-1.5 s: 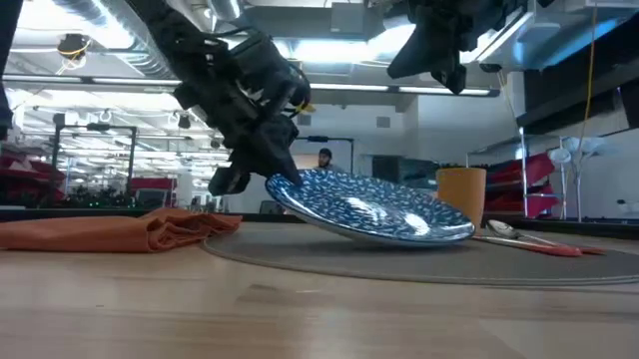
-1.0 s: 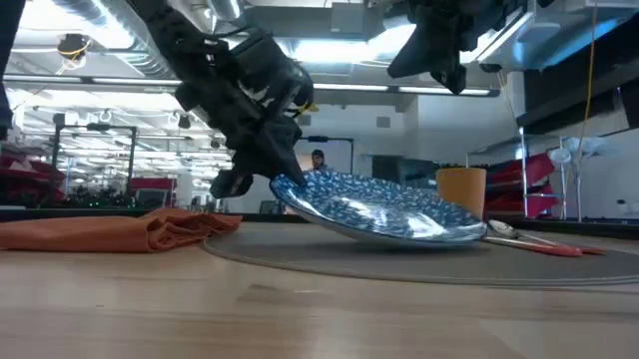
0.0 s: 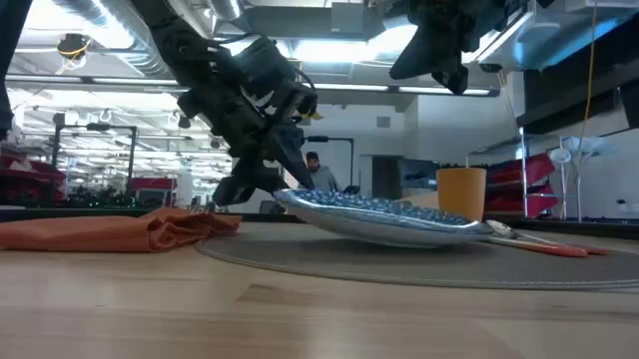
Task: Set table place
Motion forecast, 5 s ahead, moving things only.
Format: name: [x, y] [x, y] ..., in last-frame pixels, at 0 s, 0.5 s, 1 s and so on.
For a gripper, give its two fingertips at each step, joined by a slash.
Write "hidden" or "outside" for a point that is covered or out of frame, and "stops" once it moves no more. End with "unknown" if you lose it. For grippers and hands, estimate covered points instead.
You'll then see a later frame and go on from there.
blue and white speckled plate: [383, 218] [385, 218] [387, 217] [389, 216] [387, 223] [384, 229] stops
left gripper: [313, 189]/[295, 198] [312, 181]/[291, 197] [311, 174]/[288, 195] [310, 166]/[285, 193] [300, 176]/[277, 203] [289, 186]/[269, 213] [287, 183]/[269, 209] [293, 160]/[278, 182] [305, 106]/[302, 116] [307, 102]/[305, 109] [295, 139]/[290, 145]
right gripper: [389, 73]/[394, 79] [390, 73]/[395, 79] [390, 73]/[395, 79] [390, 74]/[395, 80] [390, 74]/[395, 80] [390, 74]/[395, 81] [390, 75]/[395, 82] [389, 75]/[394, 82] [396, 71]/[401, 78] [426, 84]/[431, 89] [443, 101]/[448, 106]

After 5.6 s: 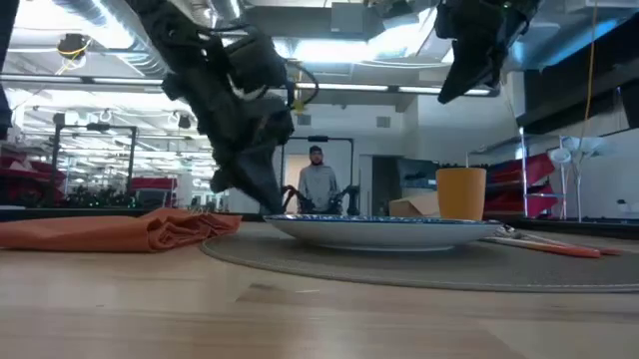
blue and white speckled plate: [383, 231] [384, 231] [385, 231] [378, 231] [368, 231] [357, 230] [357, 230] [357, 230] [360, 229] [375, 222] [381, 223]
round grey placemat: [436, 257] [437, 257] [438, 257] [430, 256] [420, 255] [410, 253] [410, 253] [410, 253] [413, 253] [424, 253] [431, 253]
spoon with red handle: [554, 242] [555, 242] [556, 242] [545, 242] [532, 241] [521, 239] [521, 239] [521, 239] [524, 239] [537, 240] [545, 240]
knife with red handle: [539, 247] [541, 247] [542, 247] [531, 246] [517, 245] [504, 244] [504, 244] [504, 244] [507, 244] [519, 245] [526, 245]
left gripper: [283, 211]/[278, 214] [282, 220]/[277, 223] [282, 229]/[277, 231] [276, 230]/[271, 232] [273, 226]/[268, 229] [287, 210]/[282, 215] [286, 219]/[281, 222] [286, 224]/[281, 227] stops
right gripper: [437, 99]/[442, 104] [437, 99]/[442, 104] [437, 99]/[442, 104] [436, 95]/[441, 99] [429, 101]/[435, 105] [409, 151]/[415, 155] [411, 191]/[418, 195] [422, 209]/[429, 212] [433, 223]/[440, 225] [444, 223]/[453, 225] [439, 221]/[447, 223]

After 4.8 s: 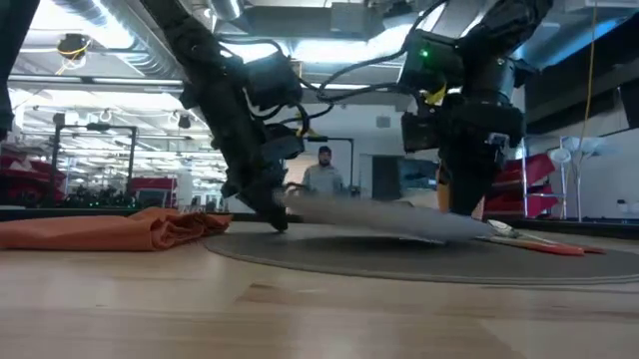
blue and white speckled plate: [384, 218] [376, 230] [380, 230] [385, 230] [389, 231] stops
left gripper: [287, 228]/[281, 231] [286, 229]/[281, 231] [285, 229]/[280, 231] [284, 229]/[278, 232] [281, 229]/[275, 232] [278, 229]/[272, 232] [265, 201]/[259, 204] [215, 205]/[209, 208] [212, 217]/[205, 219] [222, 221]/[215, 223] [241, 199]/[235, 201]
right gripper: [451, 223]/[460, 225] [420, 216]/[426, 219] [440, 223]/[448, 225] [451, 224]/[460, 226] [456, 224]/[465, 226] [458, 224]/[467, 226] [424, 195]/[431, 198] [401, 171]/[406, 175] [397, 167]/[402, 171] [397, 167]/[402, 171] [396, 142]/[402, 146]

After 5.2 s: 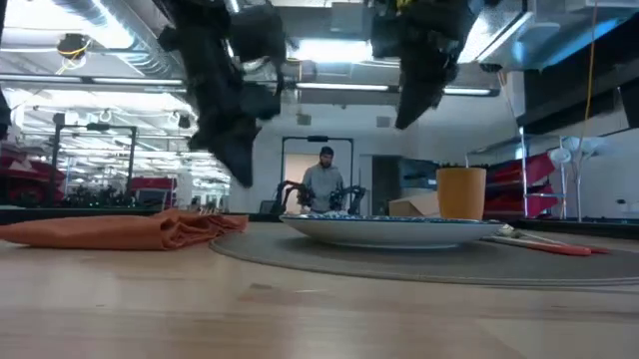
yellow-orange cup: [461, 198] [461, 198] [461, 198] [475, 197] [484, 197] [489, 197] stops
left gripper: [252, 184]/[246, 187] [255, 178]/[249, 180] [259, 171]/[253, 174] [259, 171]/[253, 174] [259, 171]/[253, 174] [259, 171]/[253, 174] [259, 171]/[253, 174] [273, 147]/[267, 151] [310, 69]/[306, 75] [321, 12]/[318, 19] [247, 21]/[244, 29]
right gripper: [395, 126]/[401, 130] [426, 149]/[432, 151] [457, 173]/[462, 173] [477, 195]/[484, 195] [485, 199]/[493, 199] [489, 199]/[497, 199] [493, 193]/[500, 193] [487, 164]/[493, 166] [466, 115]/[471, 119] [432, 68]/[437, 73] [479, 63]/[484, 70]

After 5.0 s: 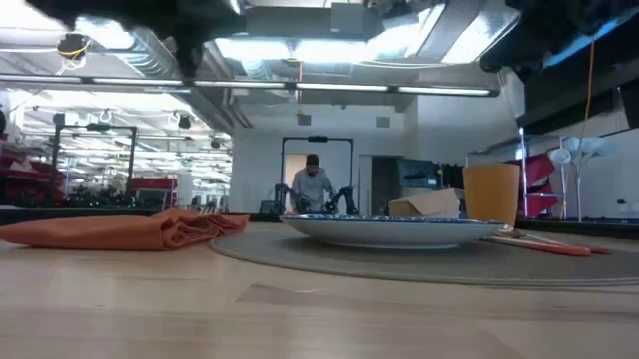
left gripper: [247, 21]/[244, 29] [203, 34]/[200, 42] [159, 47]/[157, 54] [124, 47]/[122, 54] [93, 44]/[90, 51] [80, 43]/[77, 50] stops
right gripper: [479, 63]/[484, 70] [487, 70]/[491, 77] [494, 77]/[498, 83] [505, 78]/[509, 84] [517, 77]/[521, 83] stops

